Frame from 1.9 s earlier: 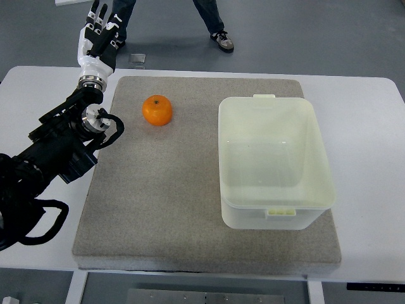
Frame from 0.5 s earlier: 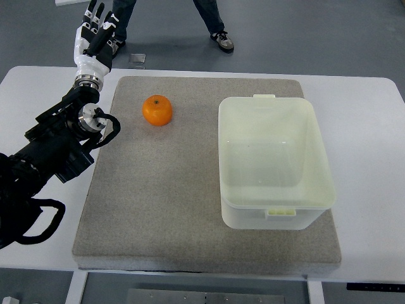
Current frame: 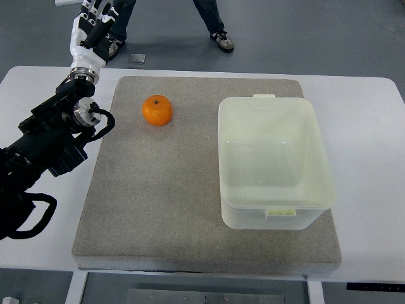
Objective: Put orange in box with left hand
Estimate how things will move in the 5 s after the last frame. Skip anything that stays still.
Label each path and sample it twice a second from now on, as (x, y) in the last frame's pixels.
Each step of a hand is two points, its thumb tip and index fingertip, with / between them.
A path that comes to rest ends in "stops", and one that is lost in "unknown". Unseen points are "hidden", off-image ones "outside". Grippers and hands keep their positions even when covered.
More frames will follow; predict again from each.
orange: (157, 110) (157, 110) (157, 110) (157, 110) (157, 110) (157, 110) (154, 111) (150, 109) (152, 91) (170, 61) (218, 63)
white and black robot hand: (121, 3)/(90, 0) (129, 40)/(124, 23) (136, 77)/(158, 46) (148, 109)/(182, 75) (147, 122)/(183, 93) (142, 128)/(179, 101) (142, 129)/(173, 107) (143, 124)/(166, 106) (146, 108)/(168, 88) (166, 80)/(188, 57) (212, 83)/(238, 58)

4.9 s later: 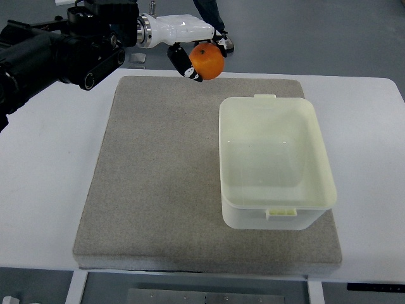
orange: (206, 61) (256, 71) (268, 87) (280, 104) (268, 123) (241, 136) (242, 140) stops
white and black robot hand: (201, 81)/(226, 56) (248, 92)/(280, 66) (257, 108)/(296, 82) (267, 125)/(313, 97) (269, 136)/(326, 103) (252, 124)/(313, 82) (223, 92)/(269, 45) (182, 72)/(209, 18) (166, 62)/(176, 6) (160, 44)/(145, 3) (143, 23)/(110, 0)

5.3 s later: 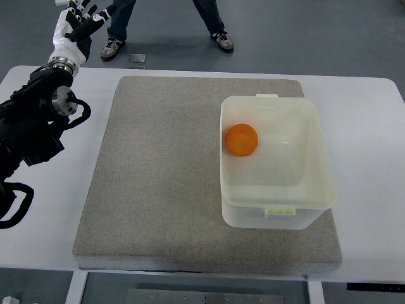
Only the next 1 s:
white and black robot hand: (115, 7)/(84, 0) (103, 13)/(84, 6) (100, 15)/(82, 8)

